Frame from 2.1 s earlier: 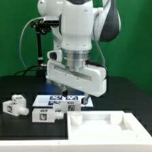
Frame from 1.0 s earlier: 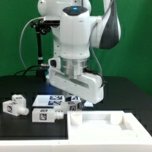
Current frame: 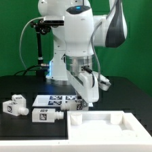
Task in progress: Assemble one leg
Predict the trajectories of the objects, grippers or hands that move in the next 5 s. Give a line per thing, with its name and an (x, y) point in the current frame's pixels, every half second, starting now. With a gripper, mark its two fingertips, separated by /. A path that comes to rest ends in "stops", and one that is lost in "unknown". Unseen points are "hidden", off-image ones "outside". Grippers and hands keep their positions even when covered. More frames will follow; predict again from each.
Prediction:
white table leg with tags: (75, 105) (82, 104) (88, 103) (92, 102) (96, 100) (103, 101) (103, 103) stops
gripper: (80, 102)/(83, 106) (86, 101)/(89, 105) (94, 100)/(93, 103) (97, 100)/(95, 103) (99, 98)/(95, 102) (110, 99)/(106, 102) (111, 99)/(105, 104) (111, 94)/(105, 102) (110, 92)/(108, 101) (117, 90)/(114, 99) (120, 90)/(117, 99)

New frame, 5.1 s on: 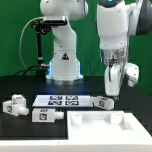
gripper: (120, 90)/(117, 99) (114, 90)/(125, 97) (112, 91)/(128, 97) (113, 93)/(133, 94) (110, 95)/(128, 93) (108, 95)/(125, 94) (103, 95)/(119, 93) (100, 93)/(117, 93) (106, 92)/(122, 94) (107, 93)/(122, 95) (104, 94)/(120, 95)

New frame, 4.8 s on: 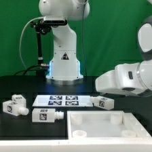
gripper: (105, 94)/(121, 95) (103, 94)/(119, 95) (101, 94)/(118, 95) (102, 93)/(119, 95) (103, 95)/(120, 97) (107, 97)/(124, 96) (107, 98)/(124, 96) (105, 99)/(120, 97) (102, 103)/(118, 102) (100, 104)/(117, 104) (103, 102)/(116, 102)

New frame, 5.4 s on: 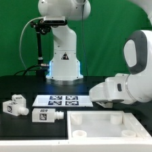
white table leg with tags: (104, 101) (106, 94) (110, 91) (114, 91) (119, 86) (125, 87) (127, 95) (129, 106) (131, 113) (133, 114) (135, 114)
gripper: (105, 102)/(112, 102) (106, 96)/(114, 96) (109, 91)/(118, 92) (113, 79)/(124, 78) (116, 75)/(127, 75) (119, 74)/(132, 73) (116, 76)/(130, 75) (124, 93)/(136, 92) (125, 99)/(137, 99) (128, 100)/(140, 99) (129, 100)/(141, 99)

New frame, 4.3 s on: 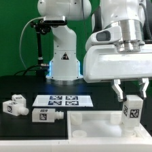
white table leg with tags: (132, 114) (134, 114) (133, 114) (133, 115) (132, 119) (131, 119) (129, 118) stops
gripper: (125, 100)/(138, 99) (130, 100)/(142, 99) (127, 100)/(139, 99) (126, 100)/(138, 99) (126, 105)/(138, 105) (126, 106)/(138, 105) (118, 106)/(145, 105) (117, 110)/(145, 108) (114, 110)/(143, 108) (122, 109)/(135, 109) (123, 109)/(134, 111)

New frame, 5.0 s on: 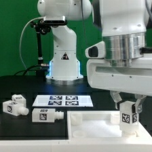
gripper: (123, 109)/(134, 111) (124, 109)/(133, 112) (119, 108)/(148, 111) (116, 112)/(145, 110) (124, 111)/(137, 111) (124, 111)/(136, 112) (124, 111)/(132, 114) (120, 110)/(147, 114) (119, 112)/(148, 111) (127, 112)/(141, 112) (125, 111)/(138, 114)

